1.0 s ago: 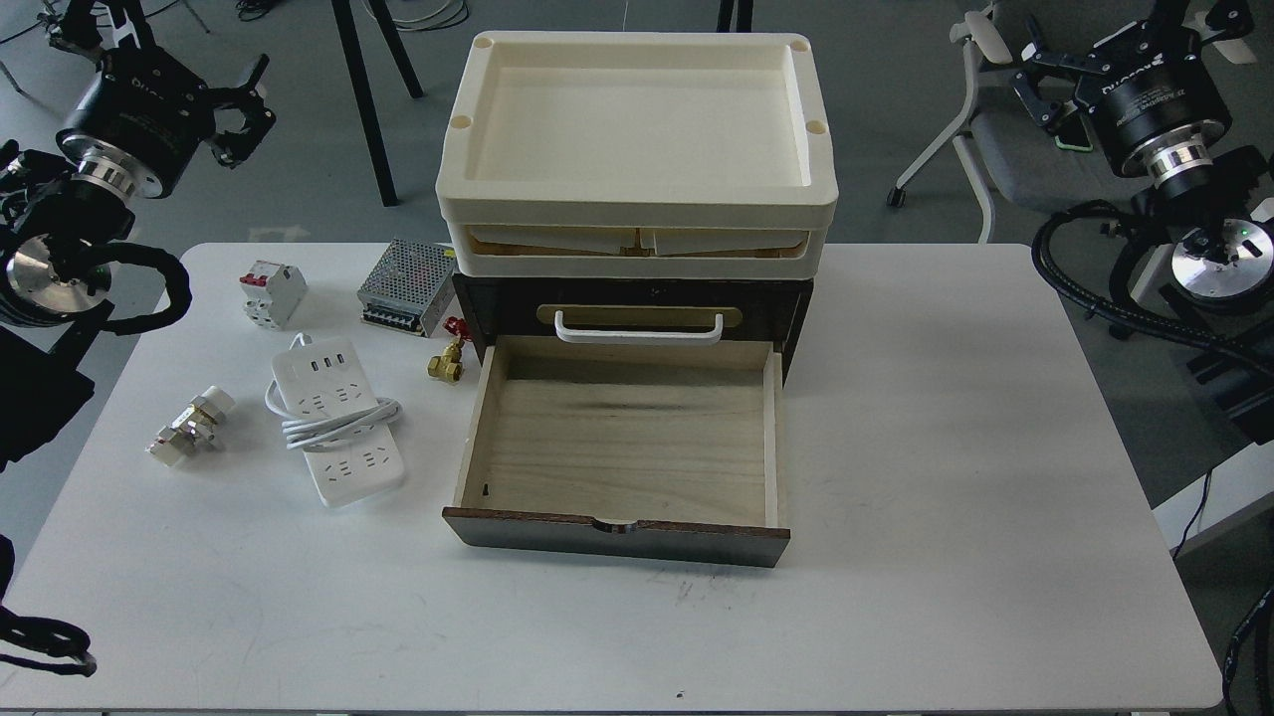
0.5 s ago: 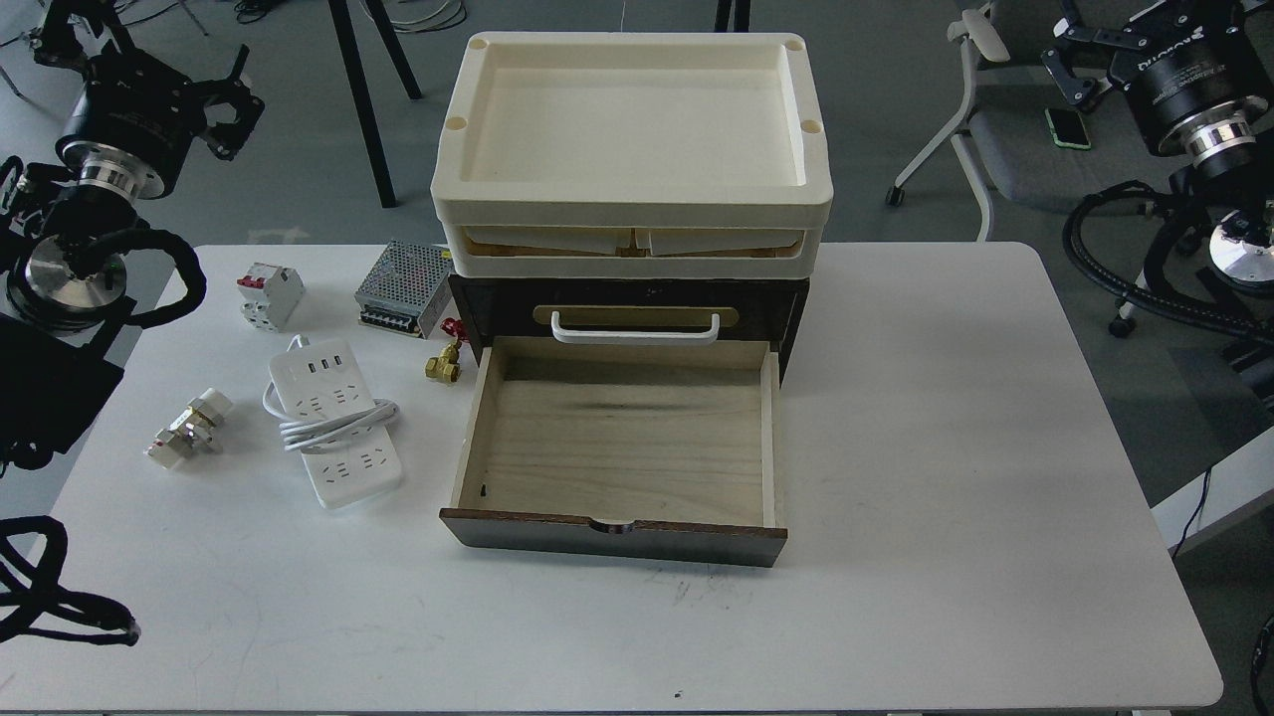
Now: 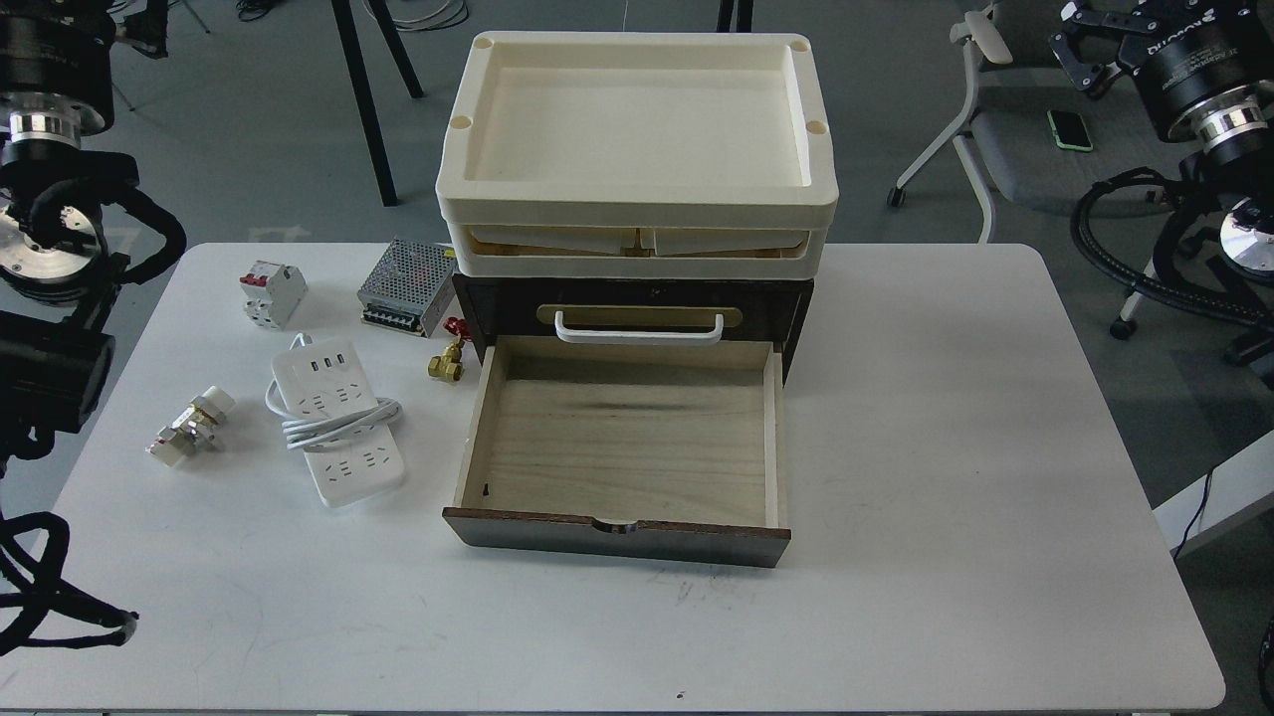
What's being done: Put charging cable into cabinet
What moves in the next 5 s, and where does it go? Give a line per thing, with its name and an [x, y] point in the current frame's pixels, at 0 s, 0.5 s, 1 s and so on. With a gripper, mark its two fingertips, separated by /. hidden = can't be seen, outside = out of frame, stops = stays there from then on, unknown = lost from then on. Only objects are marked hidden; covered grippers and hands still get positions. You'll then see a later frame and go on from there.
white power strip with coiled cable: [336, 422] [336, 422] [336, 422] [336, 422] [336, 422] [336, 422] [332, 410] [325, 391] [392, 384] [545, 412] [593, 419]
robot's left gripper: outside outside/[222, 4] [372, 424]/[315, 383] [387, 435]/[332, 400] [388, 428]/[335, 390] [375, 429]/[340, 403] [352, 405]/[351, 405] [335, 380]/[334, 379] [347, 334]/[346, 333] [556, 354]/[556, 354] [559, 372]/[558, 373]
robot's right gripper: outside outside/[1154, 30] outside/[1181, 49] outside/[1171, 59] outside/[1167, 65] outside/[1167, 74] outside/[1173, 78] outside/[1182, 78] outside/[1186, 80] outside/[1187, 93] outside/[1185, 106]

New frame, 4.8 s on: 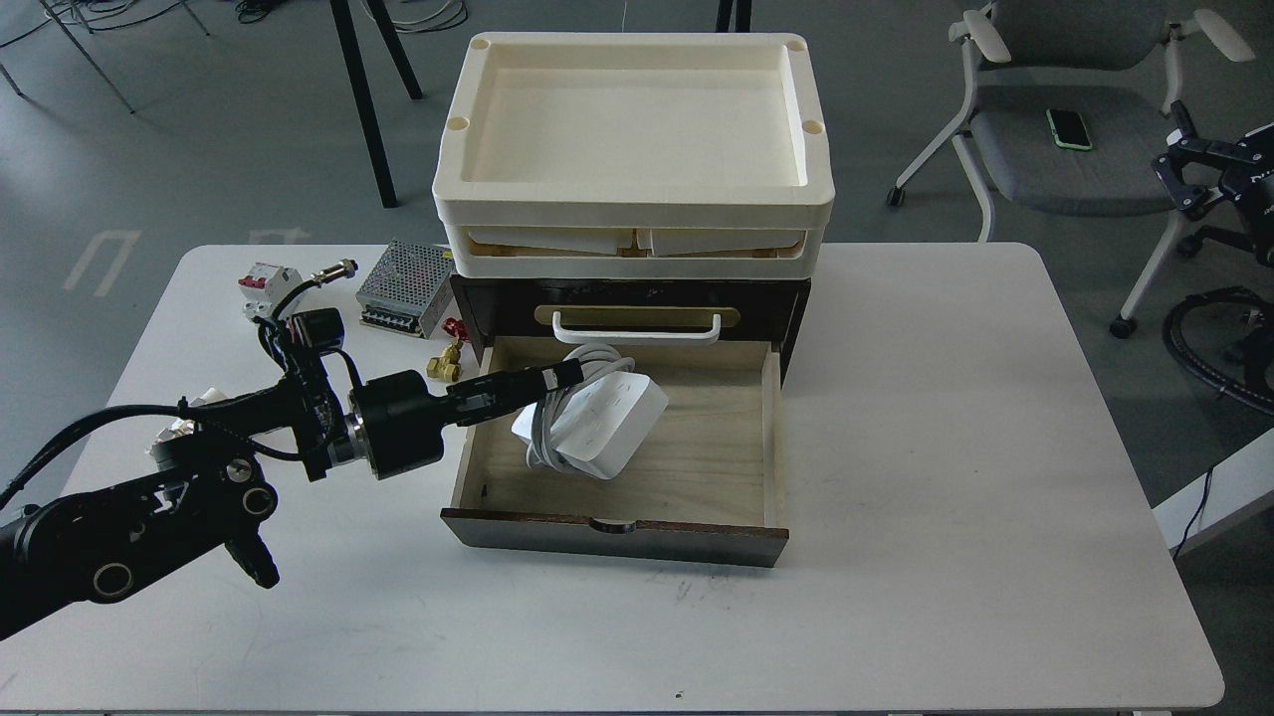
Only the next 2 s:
white power strip with coiled cable: [591, 416] [595, 425] [598, 435] [605, 442] [618, 442]
robot's left gripper: [576, 367]/[575, 367] [565, 393]/[565, 394] [572, 382]/[567, 386] [587, 387]/[558, 413] [430, 284]/[419, 331]

